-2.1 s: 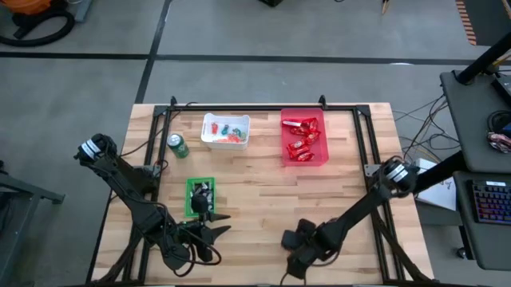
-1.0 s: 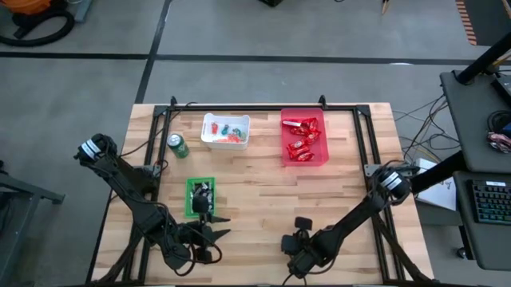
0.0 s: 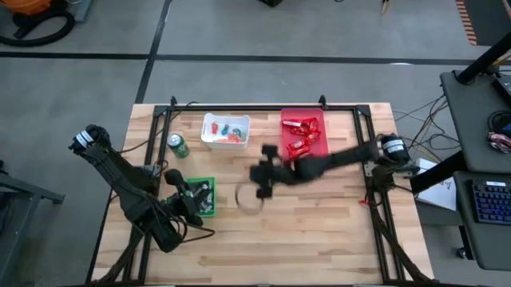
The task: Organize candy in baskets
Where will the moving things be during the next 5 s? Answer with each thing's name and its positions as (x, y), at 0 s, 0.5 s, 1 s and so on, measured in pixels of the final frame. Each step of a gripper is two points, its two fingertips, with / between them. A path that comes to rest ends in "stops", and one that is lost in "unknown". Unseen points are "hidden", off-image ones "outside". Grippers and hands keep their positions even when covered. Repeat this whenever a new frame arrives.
small red wrapped candy: (247, 171) (230, 126) (229, 132) (230, 135) stops
robot's left gripper: (208, 183)/(211, 190) (202, 174)/(205, 180) (203, 176)/(207, 182) (205, 176)/(209, 183) (208, 178)/(212, 185) (208, 173)/(213, 179) (231, 205)/(229, 213) (218, 182)/(214, 190) (192, 170)/(191, 178) (195, 173)/(193, 181) (199, 176)/(197, 184)
robot's right gripper: (254, 168)/(254, 167) (233, 127)/(233, 127) (233, 129)/(234, 125) (235, 133)/(237, 125) (250, 156)/(251, 148) (278, 158)/(278, 150) (282, 159)/(282, 151) (283, 161)/(283, 153) (283, 160)/(283, 152) (292, 159)/(292, 151) (309, 160)/(309, 152)

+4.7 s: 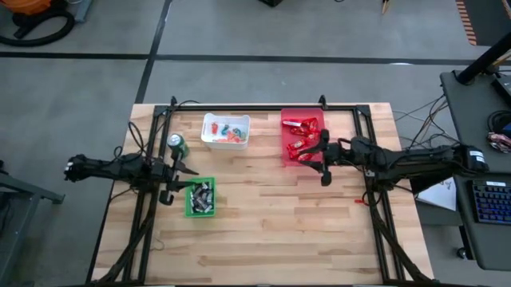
robot's right gripper: (298, 160)/(298, 152) (315, 161)/(315, 153) (323, 164)/(323, 156) stops

